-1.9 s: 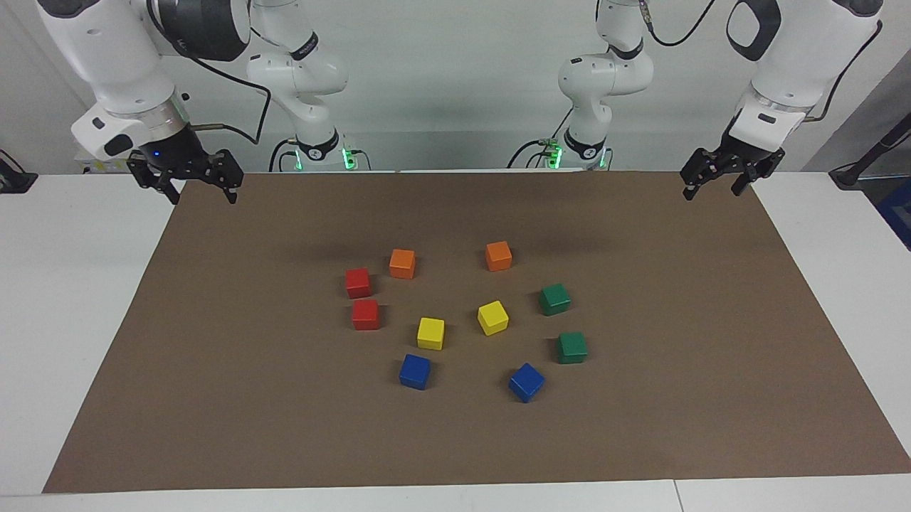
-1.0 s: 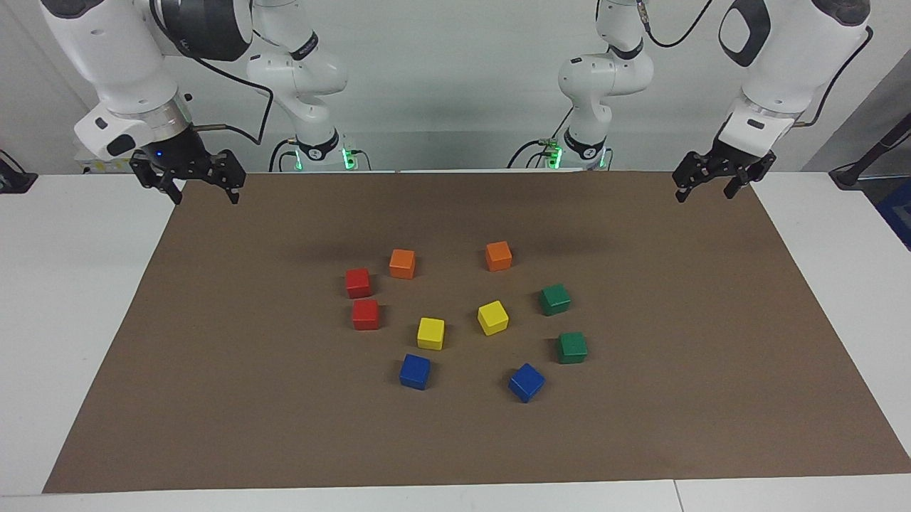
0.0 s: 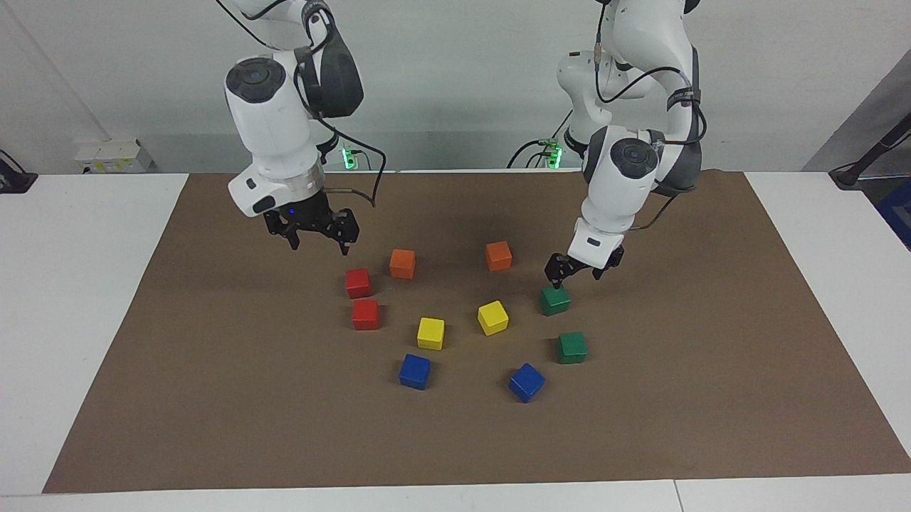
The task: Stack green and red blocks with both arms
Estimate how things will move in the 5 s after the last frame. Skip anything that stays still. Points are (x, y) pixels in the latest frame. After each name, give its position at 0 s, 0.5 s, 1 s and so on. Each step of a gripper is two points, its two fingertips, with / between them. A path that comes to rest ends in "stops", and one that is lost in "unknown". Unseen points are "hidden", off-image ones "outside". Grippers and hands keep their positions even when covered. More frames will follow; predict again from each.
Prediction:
red block: (357, 283) (357, 283) (357, 283) (357, 283) (357, 283) (357, 283) (336, 288) (258, 302) (230, 310) stops
green block: (554, 299) (554, 299) (554, 299) (555, 301) (603, 298) (684, 290) (712, 290) (709, 294) stops
robot's left gripper: (559, 286)/(596, 277) (538, 303)/(572, 292) (536, 305)/(569, 294) (535, 305)/(555, 300) (575, 304)/(596, 299) (688, 286)/(710, 284) (693, 294)/(715, 293) (692, 296)/(713, 296) (690, 296)/(714, 296) (706, 293)/(744, 294) (638, 307)/(680, 307)
robot's right gripper: (298, 245)/(344, 250) (339, 276)/(379, 284) (341, 276)/(381, 275) (333, 281)/(373, 278) (334, 286)/(372, 283) (337, 290)/(375, 287) (339, 294)/(361, 293) (233, 308)/(259, 306) (217, 317)/(242, 316) stops

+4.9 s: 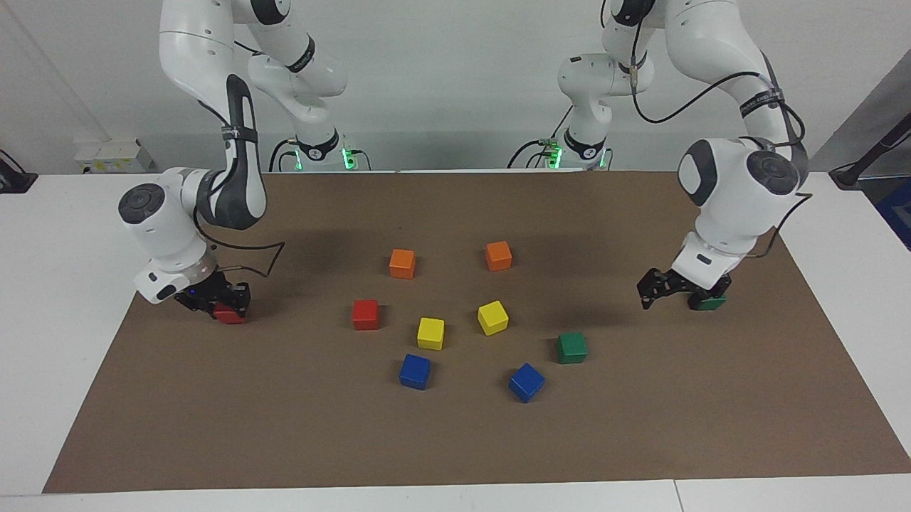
red block: (366, 314) (366, 314) (366, 314) (366, 314) (366, 314) (366, 314) (366, 314) (366, 314) (351, 318) (295, 326) (262, 331)
green block: (572, 347) (572, 347) (572, 347) (572, 347) (572, 348) (590, 347) (665, 330) (729, 294) (727, 285) (723, 285) (719, 286)
robot's left gripper: (648, 306)/(690, 306) (587, 330)/(629, 334) (564, 340)/(605, 345) (546, 344)/(587, 350) (557, 350)/(590, 354) (562, 352)/(585, 355) (655, 332)/(680, 333) (717, 295)/(742, 298) (716, 285)/(740, 289) (710, 288)/(734, 291) (709, 287)/(732, 290)
robot's right gripper: (218, 316)/(241, 315) (220, 319)/(244, 318) (210, 319)/(252, 316) (229, 309)/(275, 304) (330, 294)/(374, 292) (344, 303)/(385, 305) (347, 308)/(386, 310) (350, 312)/(385, 314) (343, 317)/(366, 317) (277, 327)/(302, 326) (252, 329)/(277, 327)

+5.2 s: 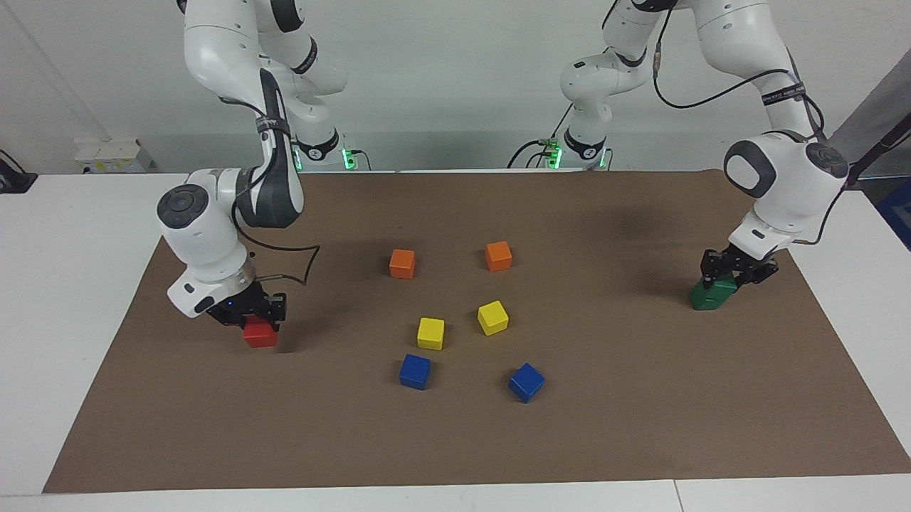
red block: (259, 331) (245, 340) (235, 336) (229, 320) (222, 314) (219, 307) (221, 301) stops
robot's left gripper: (709, 287)/(732, 290) (711, 290)/(734, 292) (710, 289)/(737, 292) (708, 285)/(749, 290) (729, 271)/(773, 276) (722, 239)/(767, 240) (722, 203)/(766, 202) (723, 183)/(768, 182) (707, 180)/(755, 180) (702, 184)/(751, 185) (707, 192)/(755, 190)
robot's right gripper: (249, 331)/(275, 329) (234, 339)/(260, 336) (225, 334)/(251, 332) (213, 316)/(239, 314) (206, 313)/(231, 311) (210, 308)/(235, 305) (214, 301)/(239, 299) (215, 300)/(239, 298) (214, 299)/(238, 297) (212, 300)/(239, 298) (203, 299)/(244, 296)

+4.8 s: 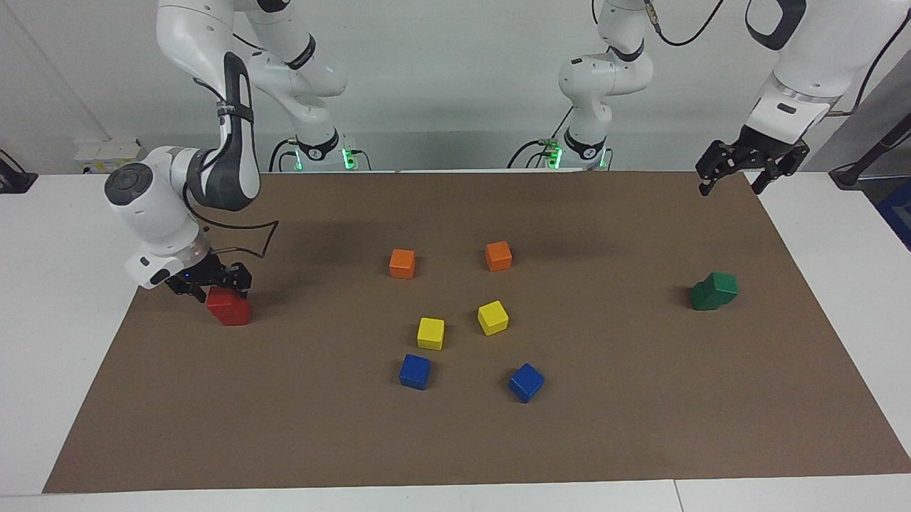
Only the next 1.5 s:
robot's right gripper: (206, 300)/(243, 297) (204, 303)/(248, 299) (204, 258)/(254, 252) (195, 200)/(248, 195)

